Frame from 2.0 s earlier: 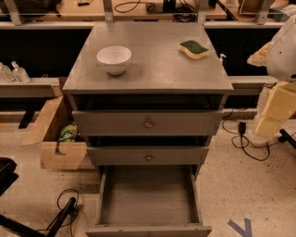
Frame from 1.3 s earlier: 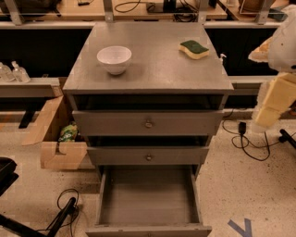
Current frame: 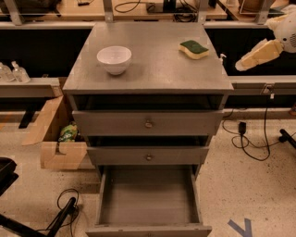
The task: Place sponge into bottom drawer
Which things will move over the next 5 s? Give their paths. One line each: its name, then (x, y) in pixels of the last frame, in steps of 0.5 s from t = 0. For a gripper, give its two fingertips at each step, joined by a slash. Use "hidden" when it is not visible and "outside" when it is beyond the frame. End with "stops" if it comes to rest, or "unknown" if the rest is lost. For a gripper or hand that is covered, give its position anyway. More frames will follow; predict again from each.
robot gripper: (238, 68)/(242, 59) (230, 64)/(235, 55) (221, 59)/(226, 52) (212, 55)/(217, 48) (203, 50)/(208, 44) (196, 51)/(201, 45) (188, 53)/(194, 46) (184, 53)/(190, 47) (184, 52)/(190, 46) (185, 52)/(191, 46) (186, 54)/(191, 47)

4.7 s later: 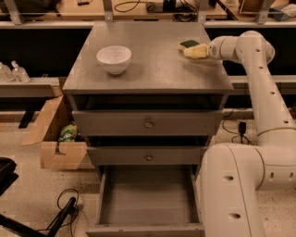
green and yellow sponge: (194, 50) (194, 50) (194, 49) (194, 48) (194, 47) (193, 47) (200, 45) (212, 36) (229, 17) (229, 33) (230, 49)
robot gripper: (185, 53)/(191, 47) (186, 55)/(192, 47) (188, 54)/(194, 47) (190, 53)/(196, 47) (190, 53)/(196, 47) (190, 52)/(195, 46) (197, 50)/(203, 44) (211, 41)/(216, 34) (229, 22)/(234, 14) (229, 39)/(235, 31) (229, 57)/(236, 47)

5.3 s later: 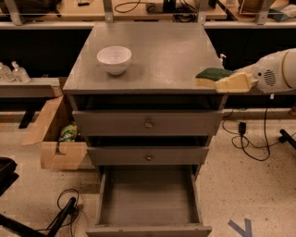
green and yellow sponge: (216, 79) (212, 85) (203, 103) (194, 132) (186, 162) (179, 168) (175, 169) (162, 175) (148, 181) (146, 183) (142, 188)
robot gripper: (216, 87)/(224, 75) (213, 93)/(221, 81) (203, 113)/(213, 98) (195, 144)/(205, 126) (187, 176)/(197, 154) (181, 182)/(190, 161) (176, 182)/(184, 162) (163, 187)/(171, 168) (149, 191)/(157, 175) (146, 193)/(154, 178) (143, 198)/(150, 184)

